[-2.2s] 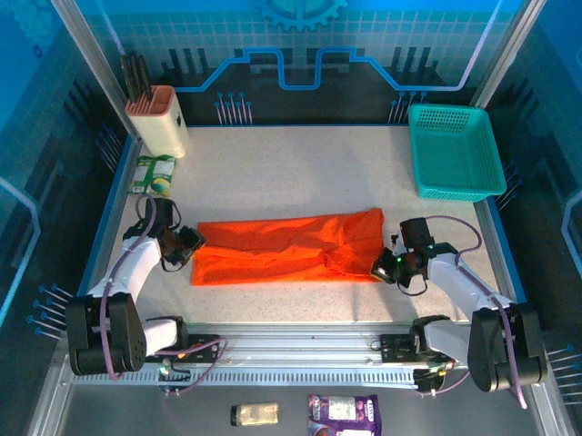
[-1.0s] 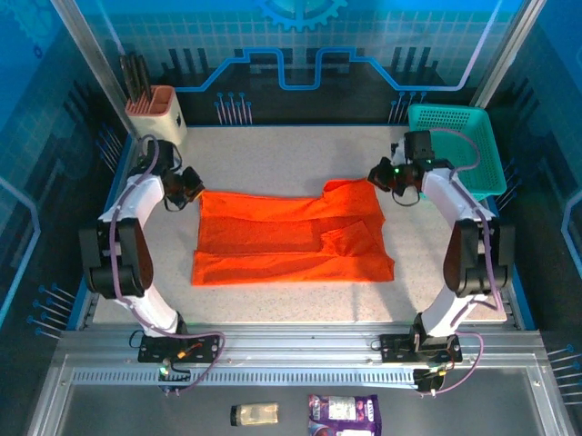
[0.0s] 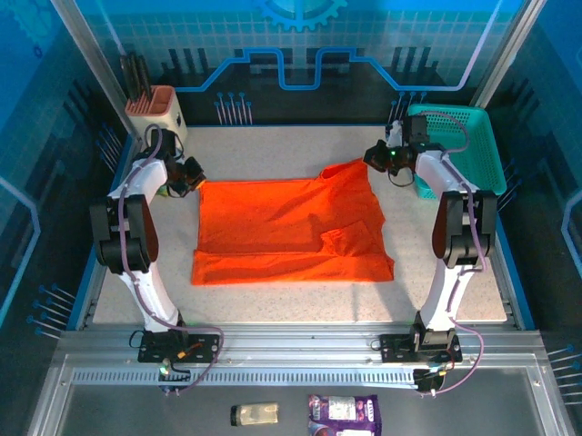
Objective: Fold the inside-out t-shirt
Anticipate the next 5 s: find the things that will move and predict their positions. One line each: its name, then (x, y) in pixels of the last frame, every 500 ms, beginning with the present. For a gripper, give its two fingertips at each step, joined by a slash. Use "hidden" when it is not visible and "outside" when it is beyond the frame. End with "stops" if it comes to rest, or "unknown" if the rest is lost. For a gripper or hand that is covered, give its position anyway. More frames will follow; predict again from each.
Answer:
orange t-shirt: (293, 229) (293, 236) (293, 243) stops
robot's left gripper: (202, 182)/(202, 182) (201, 192)/(201, 192) (201, 220)/(202, 220) (196, 232)/(197, 232) (198, 253)/(200, 250) (196, 237)/(201, 233) (207, 251)/(209, 249) (219, 232)/(223, 229) (307, 239)/(313, 238) (326, 255)/(334, 254) (330, 259)/(337, 258)
robot's right gripper: (363, 161)/(364, 161) (370, 181)/(371, 181) (375, 217)/(375, 217) (378, 236)/(379, 236) (378, 255)/(379, 255) (373, 243)/(382, 247) (339, 253)/(347, 256) (347, 257)/(356, 261) (376, 253)/(386, 257) (371, 262)/(379, 266) (373, 263)/(376, 264)

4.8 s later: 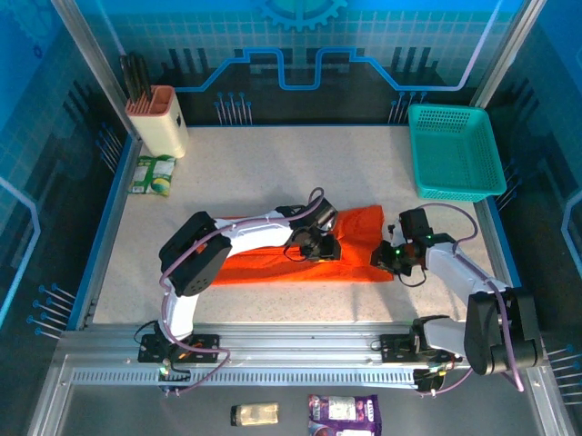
robot's left gripper: (329, 259)/(336, 259) (325, 261)/(334, 261) (331, 256)/(331, 256) (325, 256)/(325, 256) (318, 246)/(325, 245) (259, 234)/(262, 233) (248, 242)/(250, 240) (244, 233)/(247, 232) (242, 235)/(246, 233) (241, 236)/(244, 234) (237, 237)/(241, 235)
robot's right gripper: (372, 263)/(377, 265) (373, 263)/(375, 264) (374, 263)/(375, 263) (371, 271)/(371, 271) (370, 230)/(380, 235) (352, 209)/(366, 217) (361, 207)/(375, 216) (340, 201)/(354, 209) (312, 236)/(323, 245) (323, 229)/(335, 238) (354, 250)/(370, 258)

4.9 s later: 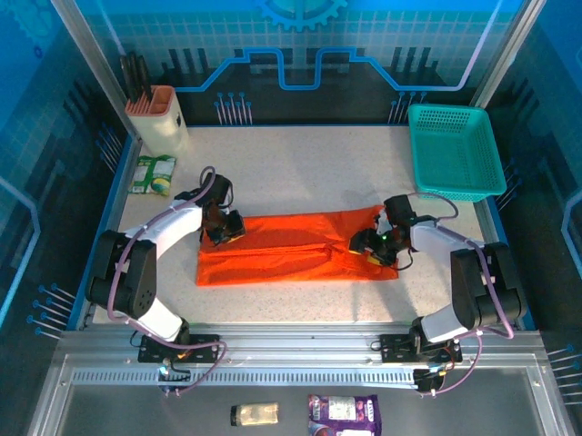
orange t-shirt: (298, 247) (300, 247) (301, 247) (303, 247) (312, 245) (322, 244) (329, 242) (330, 242) (323, 244) (307, 247) (290, 250)
robot's left gripper: (238, 236)/(241, 235) (239, 238)/(240, 238) (239, 238)/(240, 238) (239, 238)/(240, 238) (238, 238)/(240, 238) (233, 237)/(234, 237) (229, 246)/(229, 246) (241, 252)/(241, 252) (240, 257)/(241, 257) stops
robot's right gripper: (351, 250)/(368, 259) (349, 233)/(366, 240) (385, 236)/(397, 238) (384, 243)/(394, 245) (385, 244)/(392, 246) (390, 244)/(391, 244) (412, 225)/(413, 226) (405, 228)/(406, 228) (385, 228)/(386, 228) (320, 234)/(321, 234) (265, 240)/(266, 240)

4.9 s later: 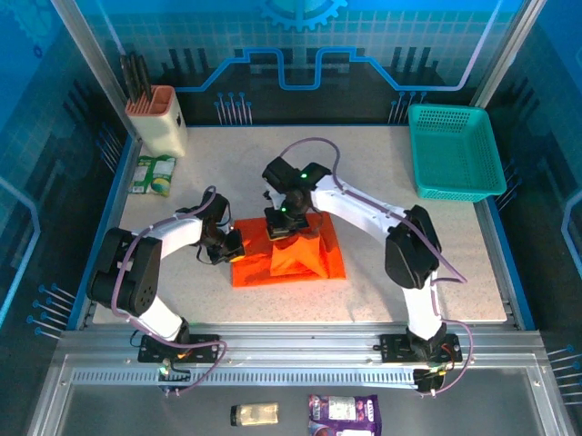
orange t-shirt: (291, 250) (286, 251) (282, 252) (279, 253) (279, 253) (292, 251) (304, 257) (301, 258) (303, 254) stops
robot's left gripper: (241, 257)/(242, 257) (242, 256)/(242, 256) (221, 251)/(225, 249) (225, 249)/(230, 247) (231, 257)/(237, 255) (253, 270)/(259, 268) (267, 272)/(272, 271) (262, 246)/(266, 245) (274, 221)/(279, 220) (253, 225)/(261, 221) (256, 227)/(266, 221)
robot's right gripper: (274, 239)/(274, 239) (250, 241)/(251, 241) (233, 239)/(244, 239) (247, 222)/(257, 222) (287, 232)/(296, 232) (316, 240)/(324, 241) (330, 253)/(339, 254) (325, 281)/(334, 282) (303, 257)/(312, 259) (336, 211)/(344, 212) (325, 211)/(334, 214)

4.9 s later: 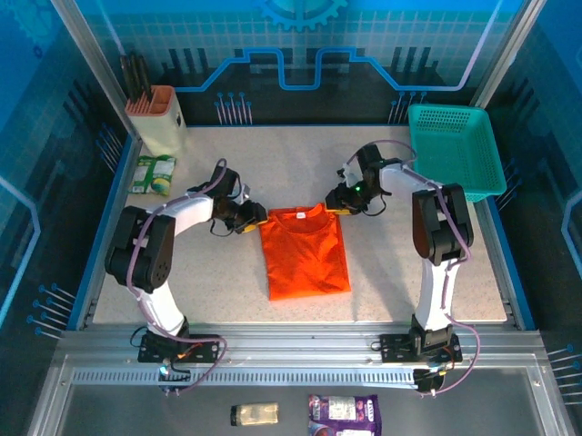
orange t-shirt: (305, 252) (305, 252) (305, 249) (308, 245) (311, 240) (315, 233) (318, 227) (317, 232) (309, 246) (314, 245) (313, 245)
robot's left gripper: (255, 226)/(265, 221) (259, 229)/(267, 224) (266, 221)/(266, 221) (276, 204)/(276, 204) (285, 194)/(285, 194) (289, 193)/(289, 193) (299, 182)/(300, 182) (294, 198)/(296, 197) (271, 225)/(274, 223) stops
robot's right gripper: (326, 210)/(335, 212) (326, 212)/(330, 214) (328, 212)/(328, 212) (336, 200)/(337, 200) (347, 206)/(347, 206) (349, 199)/(349, 199) (358, 208)/(359, 208) (358, 204)/(359, 204) (338, 213)/(338, 213) (342, 208)/(353, 209) (340, 214)/(351, 215)

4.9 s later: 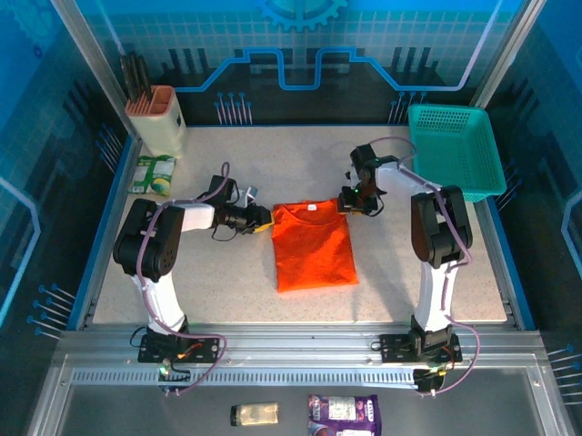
orange t-shirt: (314, 245) (312, 246) (310, 248) (311, 247) (312, 247) (313, 246) (313, 246) (315, 230) (317, 182) (316, 159) (312, 190)
robot's left gripper: (270, 224)/(274, 221) (270, 225)/(274, 222) (269, 226)/(273, 223) (260, 224)/(269, 220) (276, 226)/(287, 223) (273, 226)/(289, 224) (286, 226)/(290, 226) (285, 213)/(285, 213) (289, 161)/(289, 161) (289, 146)/(289, 146) (285, 171)/(285, 171)
robot's right gripper: (342, 212)/(353, 213) (335, 217)/(346, 217) (336, 217)/(337, 217) (342, 218)/(342, 218) (342, 218)/(343, 218) (343, 219)/(344, 219) (344, 219)/(345, 219) (350, 210)/(350, 210) (357, 155)/(357, 155) (354, 144)/(354, 144) (349, 172)/(349, 172)

